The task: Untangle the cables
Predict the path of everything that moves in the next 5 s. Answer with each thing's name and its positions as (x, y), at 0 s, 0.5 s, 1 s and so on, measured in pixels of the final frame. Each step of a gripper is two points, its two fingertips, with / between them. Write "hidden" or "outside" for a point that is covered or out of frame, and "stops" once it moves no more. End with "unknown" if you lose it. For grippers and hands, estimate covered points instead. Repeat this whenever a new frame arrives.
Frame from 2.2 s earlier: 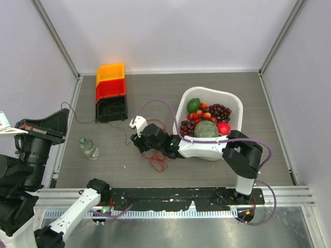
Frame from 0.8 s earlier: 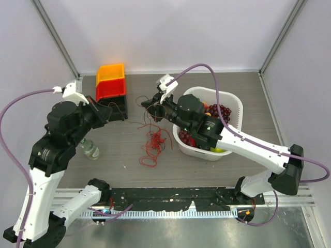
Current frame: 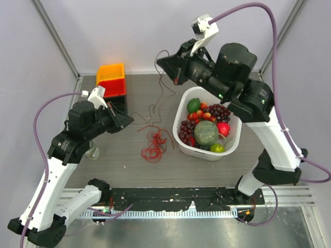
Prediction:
thin brown cable: (157, 97) (149, 120) (150, 125) (148, 124) (148, 121) (148, 123) (141, 132) (136, 134) (136, 130) (139, 130) (141, 125)
robot's left gripper: (132, 119)/(133, 118) (132, 128)/(133, 128) (120, 130)/(130, 128) (140, 121)/(150, 122) (150, 122)/(154, 123) (154, 119)/(156, 120) (143, 118)/(143, 118) (135, 113)/(136, 113) (137, 108)/(138, 108) (141, 110)/(142, 110) (142, 111)/(143, 111)
robot's right gripper: (158, 61)/(158, 61) (153, 108)/(153, 108) (149, 115)/(149, 115) (141, 106)/(141, 106) (138, 105)/(138, 105) (138, 108)/(138, 108) (145, 115)/(155, 110) (153, 128)/(164, 121) (146, 146)/(154, 132) (136, 140)/(147, 124) (139, 123)/(139, 123)

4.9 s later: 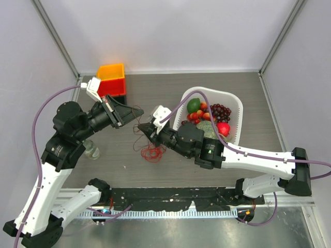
thin brown cable: (139, 128) (152, 109) (154, 105) (154, 107) (154, 107) (148, 114) (133, 115) (121, 91) (110, 67) (109, 66) (109, 86)
robot's left gripper: (143, 110)/(143, 110) (131, 114)/(141, 111) (134, 107)/(145, 106) (142, 105)/(149, 104) (147, 104)/(152, 103) (147, 105)/(148, 105) (123, 98)/(124, 98) (104, 72)/(105, 72) (88, 42)/(89, 42) (94, 45)/(95, 45) (97, 69)/(98, 69)
robot's right gripper: (139, 125)/(140, 124) (152, 107)/(152, 107) (150, 94)/(150, 94) (150, 98)/(150, 98) (150, 98)/(150, 98) (149, 100)/(152, 103) (180, 108)/(188, 109) (184, 126)/(194, 125) (174, 138)/(181, 135) stops

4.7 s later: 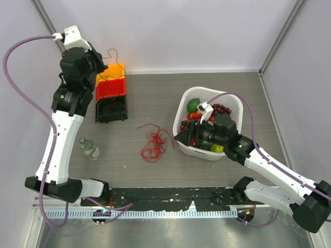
thin brown cable: (111, 71) (108, 95) (108, 81) (108, 89) (108, 100) (108, 107) stops
robot's left gripper: (99, 54)/(100, 54) (98, 75)/(98, 74) (90, 56)/(91, 55) (89, 58)/(90, 58) (95, 86)/(95, 86) (99, 108)/(99, 107) (107, 109)/(108, 108) (99, 108)/(108, 99) (105, 95)/(112, 91) (107, 97)/(116, 95) (112, 94)/(113, 93)
robot's right gripper: (175, 137)/(183, 134) (176, 139)/(184, 136) (177, 140)/(184, 137) (177, 141)/(185, 137) (177, 142)/(185, 138) (178, 143)/(185, 140) stops

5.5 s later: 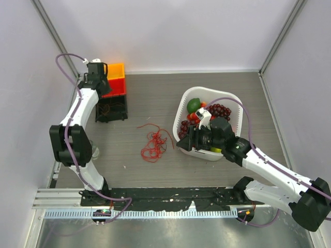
robot's left gripper: (105, 91)/(106, 91) (93, 102)/(103, 97) (91, 101)/(101, 91) (99, 101)/(104, 94) (100, 99)/(102, 97) (101, 100)/(102, 100) (113, 112)/(114, 112) (105, 109)/(112, 103) (96, 119)/(105, 110) (101, 123)/(104, 119) (101, 116)/(101, 116)

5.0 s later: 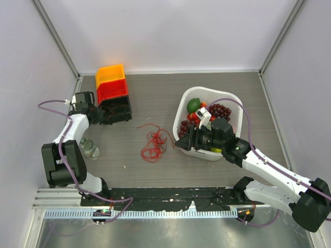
thin red cable bundle: (154, 147) (154, 147) (154, 147) (154, 147) (154, 147) (154, 146) (151, 146) (141, 150) (141, 152) (148, 151) (146, 152)
thick red cable: (157, 135) (157, 135) (157, 135) (157, 135) (156, 135) (156, 134) (149, 132) (131, 125) (130, 115) (136, 110) (132, 105)
white basket of fruit: (208, 123) (208, 123) (208, 123) (208, 123) (206, 125) (203, 127) (202, 127) (203, 127) (214, 119) (220, 115) (220, 115)
robot's left gripper: (101, 117)/(101, 117) (105, 101)/(106, 100) (108, 102)/(115, 97) (125, 116)/(136, 113) (139, 148)/(151, 148) (143, 152)/(147, 152) (144, 140)/(145, 140) (125, 117)/(126, 116) (127, 107)/(127, 107) (131, 100)/(132, 100) (125, 100)/(125, 100)
robot's right gripper: (176, 144)/(183, 141) (176, 144)/(182, 141) (175, 143)/(182, 141) (176, 142)/(183, 140) (167, 149)/(175, 145) (176, 145)/(185, 142) (172, 141)/(182, 136) (153, 152)/(161, 148) (177, 137)/(188, 135) (148, 140)/(155, 132) (135, 131)/(135, 131)

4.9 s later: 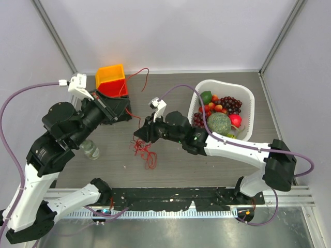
thick red cable: (133, 106) (131, 103) (130, 100) (129, 98) (130, 98) (130, 97) (110, 91) (127, 105) (146, 120) (158, 130) (168, 138)
robot's left gripper: (128, 99)/(129, 99) (113, 116)/(113, 115) (108, 113)/(108, 113) (123, 78)/(123, 78) (74, 53)/(74, 53) (116, 69)/(117, 69) (103, 73)/(104, 73) (113, 76)/(113, 76) (130, 97)/(131, 97) (155, 128)/(162, 127) (132, 123)/(144, 134)
robot's right gripper: (135, 133)/(137, 131) (141, 117)/(141, 117) (150, 128)/(151, 128) (139, 131)/(140, 130) (156, 144)/(158, 143) (165, 126)/(177, 119) (151, 125)/(160, 116) (133, 125)/(135, 116) (143, 124)/(143, 124) (156, 117)/(156, 117) (160, 117)/(160, 117)

